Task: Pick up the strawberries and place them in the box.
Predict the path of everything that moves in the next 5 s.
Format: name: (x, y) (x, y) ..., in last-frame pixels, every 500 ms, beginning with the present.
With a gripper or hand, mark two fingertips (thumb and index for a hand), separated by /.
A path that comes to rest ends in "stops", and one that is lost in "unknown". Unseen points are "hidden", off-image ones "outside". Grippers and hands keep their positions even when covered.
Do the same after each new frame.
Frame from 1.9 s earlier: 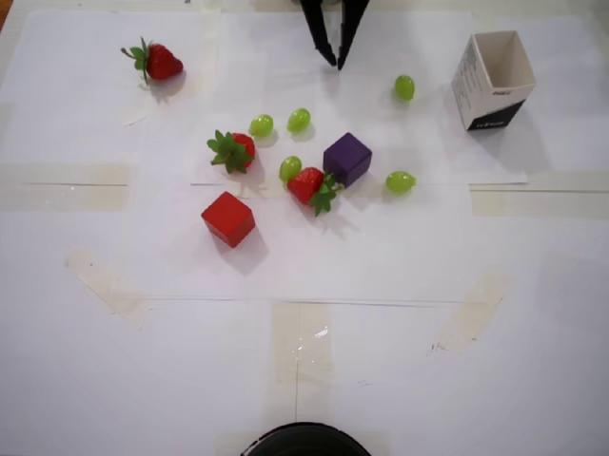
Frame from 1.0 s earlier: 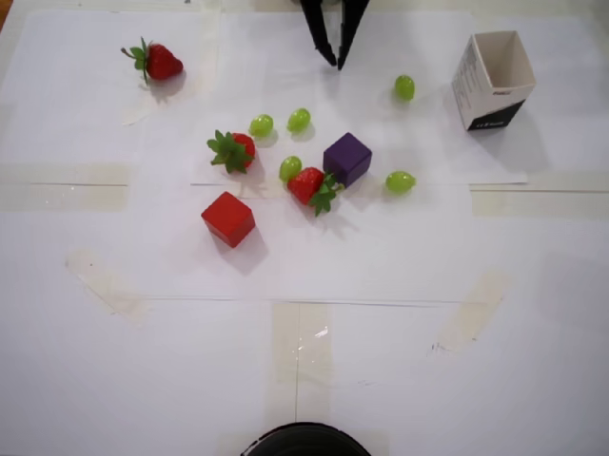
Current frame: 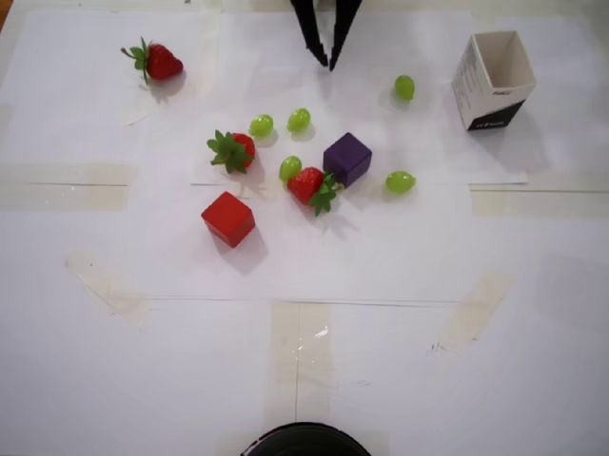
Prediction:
red strawberry: (158, 62) (158, 62) (158, 62) (158, 62) (158, 62) (158, 62) (157, 63) (156, 63) (157, 65) (169, 60) (251, 40)
black robot gripper: (325, 66)/(331, 70) outside outside (144, 9)/(157, 19) (136, 24)/(163, 41) (136, 38)/(170, 61) (140, 50)/(173, 74) (143, 57)/(175, 83) (149, 59)/(176, 84) (164, 56)/(189, 78) (237, 39)/(264, 50)
human hand: outside outside outside (592, 0)/(577, 0) (574, 0)/(552, 0) (554, 4)/(526, 5) (556, 25)/(524, 18) (557, 38)/(523, 26) (558, 33)/(525, 23) (563, 13)/(531, 10) outside

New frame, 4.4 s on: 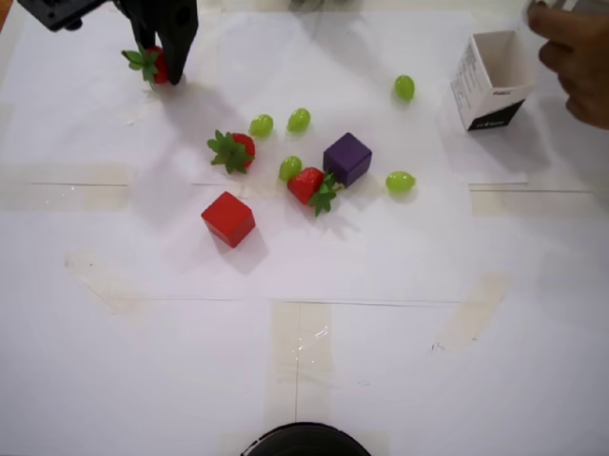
red strawberry: (153, 65) (234, 44) (316, 23) (397, 2) (478, 8) (519, 17) (515, 45) (508, 63) stops
black robot gripper: (149, 59)/(174, 84) (223, 42)/(249, 56) (296, 26)/(323, 28) (369, 9)/(398, 0) (446, 20)/(483, 0) (485, 36)/(523, 9) (489, 53)/(531, 28) (472, 64)/(528, 39) (462, 53)/(539, 29) (310, 78)/(392, 77) (187, 106)/(270, 123)

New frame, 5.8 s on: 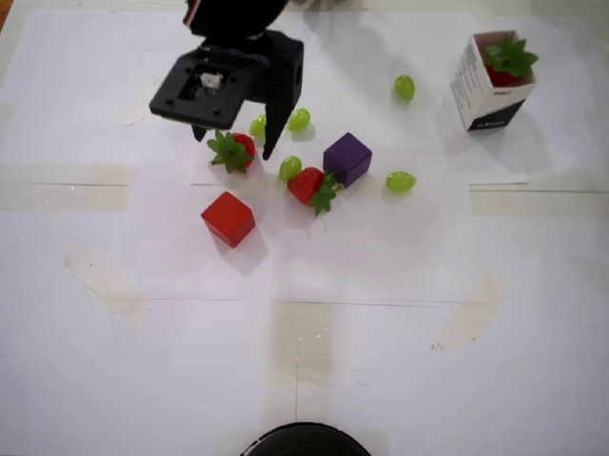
red strawberry: (233, 152) (234, 153) (236, 155) (242, 156) (244, 152) (260, 108) (287, 43) (433, 0) (513, 0) (525, 40) (516, 40)
black robot gripper: (199, 141)/(265, 159) (206, 155)/(268, 172) (214, 156)/(268, 171) (223, 163)/(262, 174) (227, 160)/(265, 168) (240, 124)/(282, 125) (260, 68)/(310, 64) (406, 23)/(451, 0) (491, 20)/(532, 0) (501, 69)/(542, 44) (491, 71)/(540, 47)

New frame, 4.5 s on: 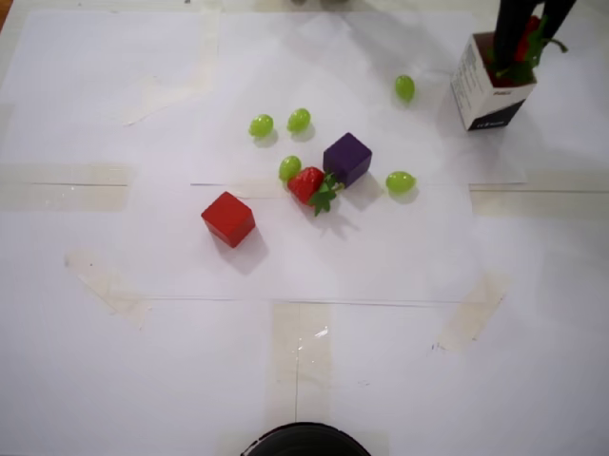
red strawberry: (525, 40) (516, 40) (507, 40) (504, 36) stops
red strawberry: (311, 188) (311, 188) (311, 188) (311, 188) (311, 188) (311, 188) (311, 188) (309, 182) (309, 179) (315, 174) (319, 172)
purple cube: (347, 160) (347, 160) (347, 160) (347, 160) (347, 160) (347, 160) (347, 160) (347, 157) (347, 153) (349, 151) (347, 147)
black robot gripper: (501, 69)/(542, 44) (491, 71)/(540, 47) (481, 73)/(537, 49) (470, 67)/(534, 45) (441, 75)/(511, 56) (338, 134)/(411, 126) (283, 183)/(350, 182) (277, 200)/(338, 203) (280, 199)/(335, 203) (292, 201)/(331, 202) (296, 197)/(335, 197)

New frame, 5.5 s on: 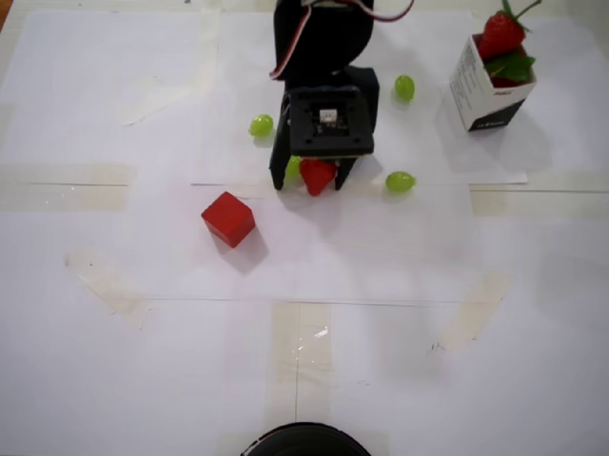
red strawberry: (318, 172) hidden hidden (326, 106) (327, 106) (328, 106) hidden hidden hidden hidden (426, 25)
purple cube: (346, 144) (378, 103) (388, 86) stops
green grape: (291, 169) (211, 172) hidden hidden hidden hidden hidden hidden hidden hidden hidden
green grape: hidden (290, 116) hidden hidden (395, 57) stops
green grape: (404, 87) (410, 76) (415, 60) (412, 56) stops
black robot gripper: (278, 189)/(337, 189) (301, 188)/(337, 187) (298, 158)/(351, 157) (310, 91)/(371, 94) (305, 96)/(368, 99) (303, 109)/(362, 112) (307, 110)/(359, 113) (313, 109)/(355, 112) (316, 108)/(351, 110) (338, 87)/(377, 86) (391, 50)/(440, 39)

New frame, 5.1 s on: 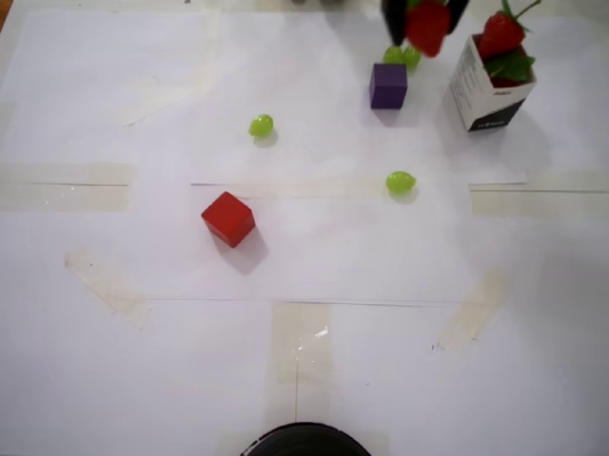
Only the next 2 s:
red strawberry: (502, 33) (499, 37) (499, 40) (506, 38) (488, 21)
red strawberry: (426, 25) (478, 40) (521, 54) (521, 58) (490, 45)
white and black cardboard box: (493, 81) (492, 80) (493, 81) (493, 82) (472, 70)
black robot gripper: (398, 45)/(448, 33) (450, 63)/(496, 43) (494, 80)/(537, 53) (496, 81)/(541, 58) (468, 48)/(521, 28)

